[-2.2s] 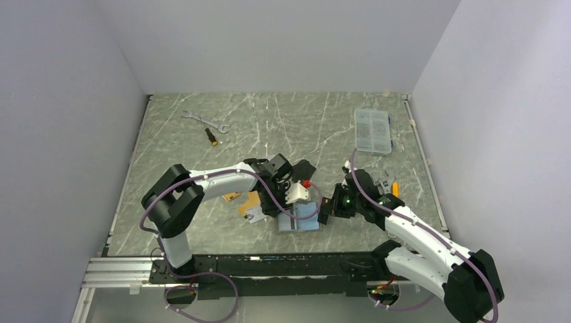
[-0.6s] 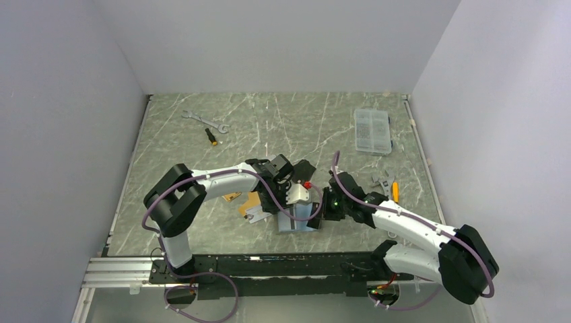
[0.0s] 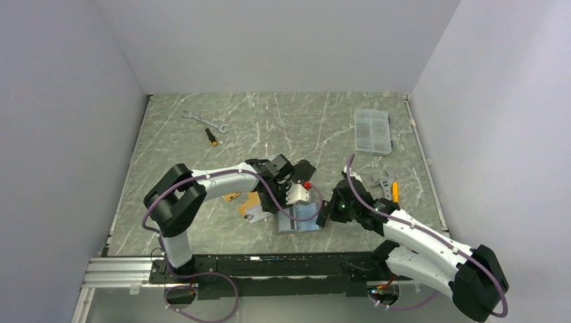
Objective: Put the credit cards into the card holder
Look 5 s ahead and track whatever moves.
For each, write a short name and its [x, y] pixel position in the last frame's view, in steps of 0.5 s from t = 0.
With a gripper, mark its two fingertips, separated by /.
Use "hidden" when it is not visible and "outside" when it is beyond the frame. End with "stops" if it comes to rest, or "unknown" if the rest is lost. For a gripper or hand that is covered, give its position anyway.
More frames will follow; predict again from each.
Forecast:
black credit card: [323, 213] [322, 215] [321, 215] [322, 214] [322, 213] [319, 215] [313, 217] [308, 217] [310, 218] [307, 219] [302, 217]
robot's right gripper: [324, 213]/[325, 213] [326, 214]/[326, 214] [319, 215]/[319, 215] [321, 213]/[322, 213] [325, 213]/[325, 213] [321, 214]/[321, 214] [317, 217]/[317, 217] [307, 216]/[308, 216] [308, 219]/[308, 219] [302, 214]/[303, 214] [293, 216]/[293, 216]

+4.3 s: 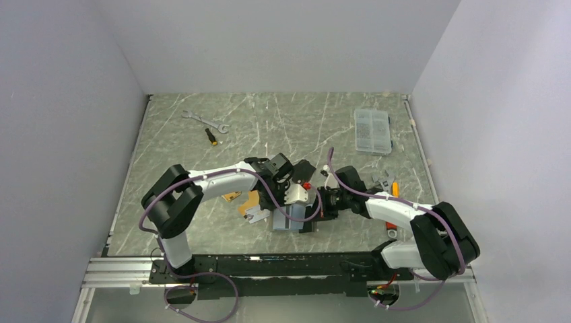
black credit card: [309, 220] [304, 218] [299, 216] [297, 215] [297, 216] [296, 216] stops
robot's right gripper: [306, 218]/[306, 218] [292, 213]/[293, 213] [292, 214]/[292, 214] [301, 215]/[301, 216] [298, 214]/[299, 214] [296, 214]/[296, 215] stops

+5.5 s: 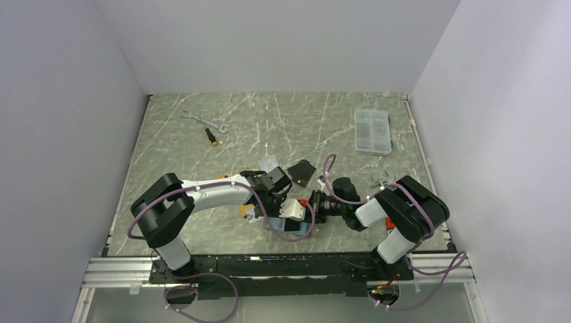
robot's left gripper: [268, 214]/[268, 216] [268, 214]/[268, 215] [268, 214]/[268, 215] [269, 214]/[268, 216] [269, 215]/[269, 215] [269, 215]/[269, 215] [269, 215]/[269, 216] [269, 215]/[269, 216] [268, 215]/[268, 216] [274, 218]/[274, 219] [276, 205]/[275, 209]
robot's right gripper: [293, 218]/[293, 218] [292, 216]/[292, 216] [290, 216]/[290, 216] [288, 216]/[291, 218] [295, 218]/[299, 220] [290, 220]/[292, 220] [285, 218]/[288, 218] [292, 217]/[292, 217] [286, 222]/[286, 222] [297, 215]/[297, 215] [310, 213]/[314, 214]

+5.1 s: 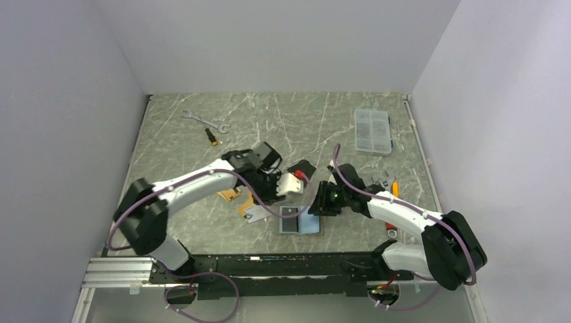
gold credit card: [228, 186] [228, 186] [228, 186] [228, 186] [228, 186] [228, 186] [228, 186] [228, 186] [230, 187] [235, 188] [241, 186]
robot's left gripper: [272, 197]/[271, 205] [205, 144]/[219, 168] [194, 164]/[212, 177] [209, 165]/[219, 180] [213, 169]/[220, 186] [219, 169]/[225, 185] [216, 164]/[223, 182] [219, 170]/[224, 186] [225, 168]/[229, 184] [227, 172]/[231, 187] [222, 172]/[226, 184]
robot's right gripper: [309, 211]/[314, 212] [292, 182]/[305, 184] [263, 179]/[278, 178] [237, 170]/[246, 170] [233, 173]/[240, 174] [233, 182]/[239, 184] [234, 184]/[238, 185] [234, 184]/[238, 186] [235, 186]/[239, 187] [240, 188]/[241, 188] [244, 185]/[244, 185]

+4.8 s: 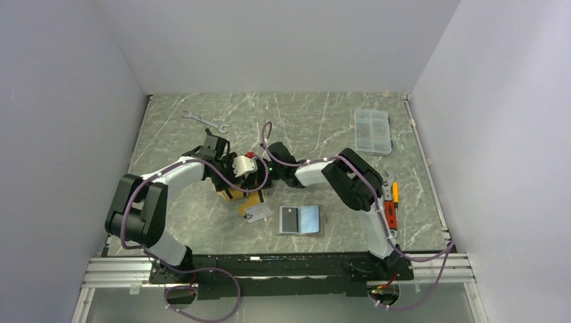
gold credit card: [237, 188] [248, 183] [264, 187] [277, 196] [278, 199] [273, 200] [270, 200] [268, 197] [274, 197] [297, 203] [320, 209]
robot's left gripper: [225, 172]/[229, 186] [214, 138]/[223, 151] [240, 166]/[247, 182] [267, 190]/[265, 199] [269, 194]/[268, 199] [270, 192]/[269, 196] [271, 196]/[270, 196] [267, 190]/[267, 190] [267, 189]/[265, 193] [273, 198]/[271, 221] [276, 223]/[275, 227]
robot's right gripper: [243, 186]/[243, 187] [248, 181]/[248, 181] [271, 189]/[272, 188] [283, 198]/[283, 198] [279, 201]/[279, 201] [275, 205]/[275, 205] [274, 204]/[274, 204] [269, 197]/[270, 196] [275, 194]/[275, 194] [313, 198]/[313, 198] [329, 208]/[330, 209]

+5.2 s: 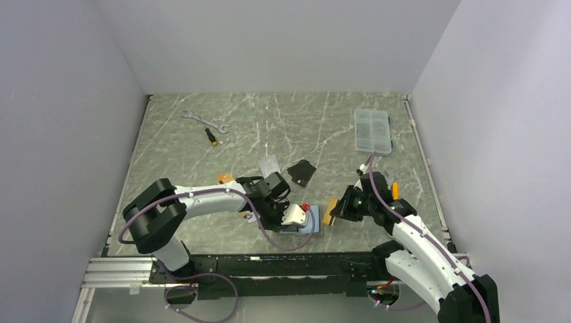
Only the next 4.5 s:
gold credit card: [331, 211] [329, 215] [327, 216] [326, 218] [327, 219] [326, 218] [325, 218] [324, 217] [320, 219] [315, 222]
robot's right gripper: [332, 212]/[332, 212] [329, 214]/[329, 215] [328, 214]/[328, 215] [326, 218]/[326, 218] [328, 219]/[328, 219] [327, 219]/[328, 219] [327, 217]/[327, 217] [325, 217]/[325, 217] [322, 217]/[322, 217] [317, 220]/[317, 220]

